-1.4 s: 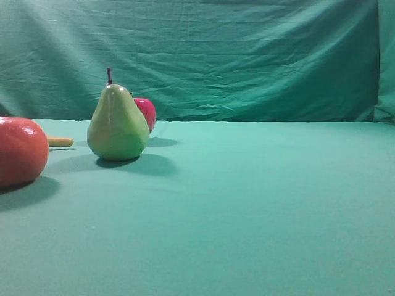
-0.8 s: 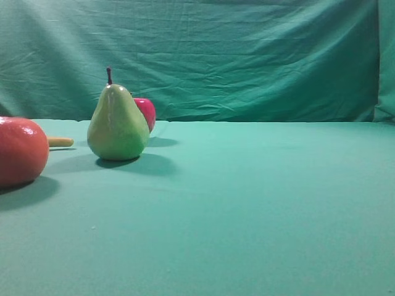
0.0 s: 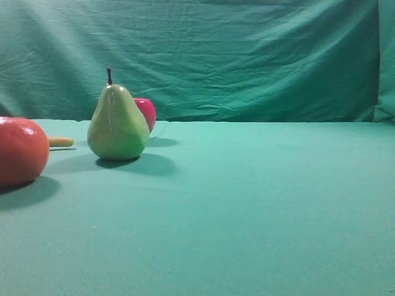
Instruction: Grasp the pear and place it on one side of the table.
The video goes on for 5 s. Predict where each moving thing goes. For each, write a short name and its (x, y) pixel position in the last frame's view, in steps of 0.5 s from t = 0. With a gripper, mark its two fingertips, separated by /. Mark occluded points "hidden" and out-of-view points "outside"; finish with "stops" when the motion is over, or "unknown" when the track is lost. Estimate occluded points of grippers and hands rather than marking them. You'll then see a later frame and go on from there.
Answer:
green pear: (118, 125) (118, 125) (118, 125) (118, 125) (117, 122) (248, 125) (378, 128) stops
black robot gripper: outside outside (212, 20)/(226, 20) (94, 87)/(156, 76) (92, 131)/(143, 112) (224, 134)/(268, 117) (355, 137)/(394, 122) (344, 83)/(394, 70) outside outside outside

